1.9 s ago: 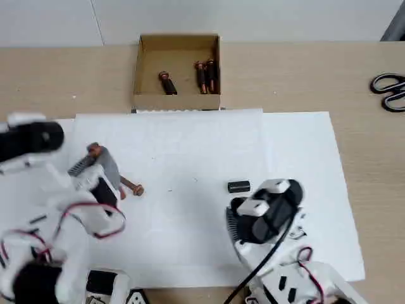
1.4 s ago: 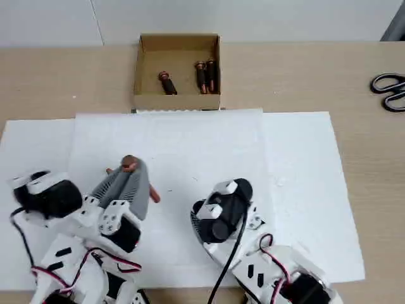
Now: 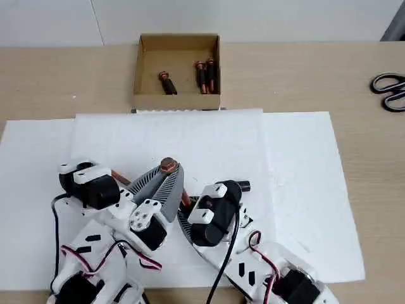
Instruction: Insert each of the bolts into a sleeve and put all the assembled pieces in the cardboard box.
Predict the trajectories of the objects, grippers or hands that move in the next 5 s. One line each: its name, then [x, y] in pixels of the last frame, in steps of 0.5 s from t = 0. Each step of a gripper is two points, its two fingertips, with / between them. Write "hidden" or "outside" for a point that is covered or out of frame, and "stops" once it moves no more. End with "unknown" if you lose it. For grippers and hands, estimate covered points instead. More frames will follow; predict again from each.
copper bolt: [177, 184] [180, 186] [181, 203] [187, 211] [194, 207] [220, 194] [232, 181] [207, 116] [192, 77] hidden [189, 88]
black sleeve: [189, 208] [190, 207] [185, 208] [187, 210] [194, 207] [220, 195] hidden hidden hidden hidden hidden
left gripper: [164, 167]/[180, 165] [168, 169]/[183, 167] [170, 186]/[186, 187] [173, 185]/[200, 191] [149, 175]/[162, 179] [127, 172]/[132, 172] [121, 168]/[127, 169] stops
right gripper: [180, 208]/[194, 198] [182, 210]/[195, 197] [178, 210]/[192, 198] [180, 212]/[194, 201] [186, 208]/[201, 198] [211, 191]/[226, 186] [221, 169]/[237, 167] [200, 114]/[214, 109] [187, 81]/[199, 74] [188, 85]/[198, 76] [189, 92]/[200, 81]

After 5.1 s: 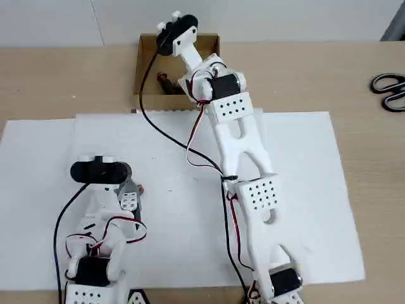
black sleeve: hidden hidden [239, 187] [239, 187] hidden hidden hidden hidden hidden [247, 166] [284, 165]
left gripper: [121, 168]/[127, 169] [121, 168]/[127, 169] [121, 168]/[127, 169] [121, 168]/[127, 169] [121, 168]/[127, 169] [111, 166]/[117, 167] [111, 165]/[117, 166] [111, 165]/[117, 166] [111, 165]/[117, 166] [111, 165]/[117, 166] [93, 164]/[99, 165]
right gripper: [189, 93]/[201, 80] [194, 96]/[206, 83] [202, 97]/[215, 84] [220, 142]/[233, 128] [232, 186]/[240, 168] [236, 194]/[241, 175] [238, 194]/[240, 176] [238, 193]/[238, 179] [238, 187]/[240, 176] [239, 167]/[250, 162] [278, 161]/[291, 161]

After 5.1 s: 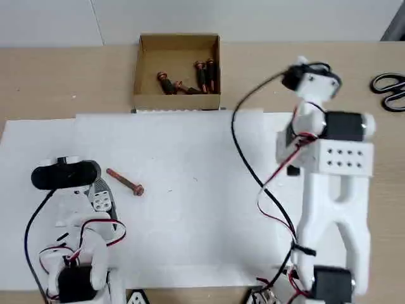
black sleeve: [294, 165] [317, 199] hidden hidden hidden hidden hidden hidden hidden hidden hidden
left gripper: [89, 164]/[95, 165] [77, 162]/[84, 161] [95, 176]/[104, 175] [107, 183]/[123, 177] [111, 183]/[141, 170] [117, 184]/[147, 173] [113, 185]/[136, 177] [111, 191]/[130, 186] [112, 189]/[129, 183] [121, 187]/[141, 182] [120, 184]/[139, 178]
right gripper: [287, 160]/[301, 161] [312, 193]/[325, 198] [323, 211]/[335, 217] [328, 222]/[340, 229] stops

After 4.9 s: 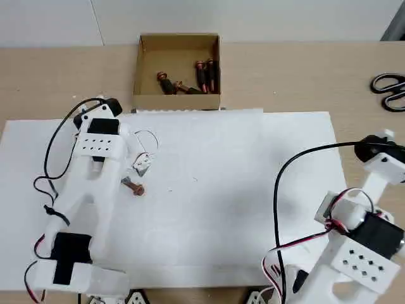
copper bolt: [126, 182] [126, 182] [130, 177] [133, 171] [133, 169] [137, 148] stops
left gripper: [121, 182]/[140, 177] [116, 189]/[135, 184] [117, 193]/[136, 187] [119, 188]/[137, 183] [119, 185]/[137, 182] [119, 159]/[135, 154] [114, 153]/[123, 151] [108, 142]/[115, 145] [106, 136]/[111, 144] [129, 139]/[131, 151] [135, 139]/[136, 153]

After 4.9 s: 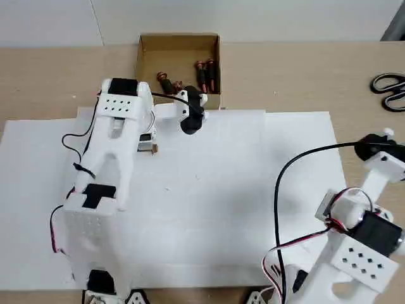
copper bolt: [137, 149] [137, 149] [137, 149] [137, 144] [119, 127] [100, 109] [110, 136] [134, 171] [155, 180] [174, 187] [183, 191]
left gripper: [135, 139]/[137, 153] [131, 139]/[133, 153] [137, 143]/[137, 154] [137, 140]/[137, 149] [115, 115]/[122, 120] [92, 90]/[107, 91] [97, 121]/[111, 117] [117, 161]/[129, 155] [139, 168]/[153, 163] [159, 174]/[174, 170] [169, 177]/[185, 174]
right gripper: [328, 222]/[340, 229] [328, 222]/[340, 229] [328, 222]/[340, 229] [328, 222]/[340, 229] [305, 202]/[321, 204] [281, 183]/[301, 180] [250, 190]/[267, 183] [219, 206]/[232, 197] [208, 210]/[221, 200] [202, 212]/[215, 202] [200, 213]/[212, 203]

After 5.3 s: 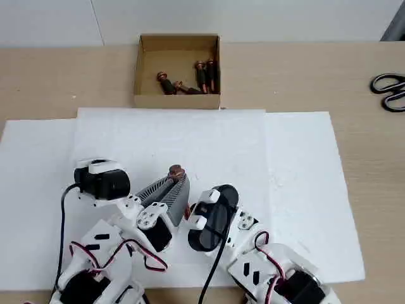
copper bolt: [183, 193] [183, 192] [183, 191] [182, 193] [184, 199] [168, 192] [141, 199] [126, 188] [126, 190] [129, 195] [130, 198]
left gripper: [171, 177]/[186, 175] [172, 176]/[187, 173] [173, 174]/[187, 172] [173, 177]/[186, 175] [175, 184]/[189, 184] [162, 175]/[175, 175] [139, 177]/[151, 180] [122, 175]/[134, 177] [123, 178]/[134, 180] [128, 181]/[139, 186] [131, 183]/[141, 189]
right gripper: [196, 217]/[208, 206] [193, 218]/[204, 207] [190, 220]/[201, 209] [189, 219]/[201, 207] [194, 215]/[206, 205] [201, 210]/[214, 199] [236, 193]/[250, 185] [252, 190]/[267, 183] [262, 187]/[278, 181] [271, 183]/[288, 178] [277, 181]/[294, 177]

